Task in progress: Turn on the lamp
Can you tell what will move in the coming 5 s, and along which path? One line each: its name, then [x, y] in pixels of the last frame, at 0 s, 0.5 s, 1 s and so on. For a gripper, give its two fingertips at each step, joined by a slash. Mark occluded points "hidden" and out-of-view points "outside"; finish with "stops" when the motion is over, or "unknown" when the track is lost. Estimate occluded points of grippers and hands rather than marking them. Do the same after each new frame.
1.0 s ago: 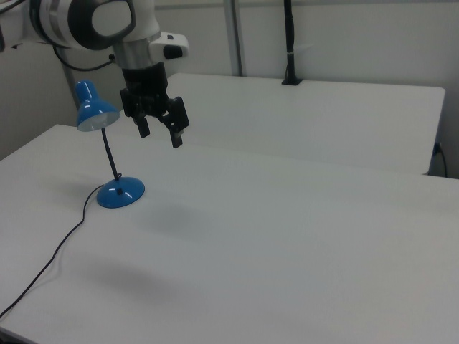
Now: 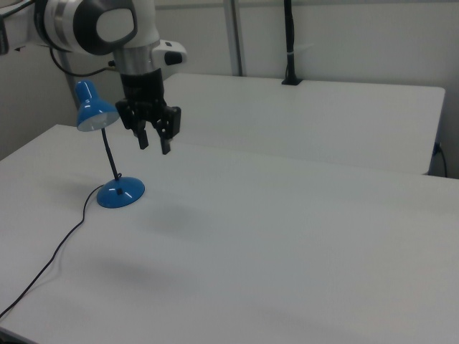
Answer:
gripper: [169, 152]/[146, 147] [130, 159]/[130, 159] [124, 168]/[124, 168] [122, 183]/[121, 183] [121, 187]/[121, 187] [117, 185]/[117, 185] [117, 185]/[117, 185] [117, 186]/[117, 186] [118, 186]/[118, 186] stops

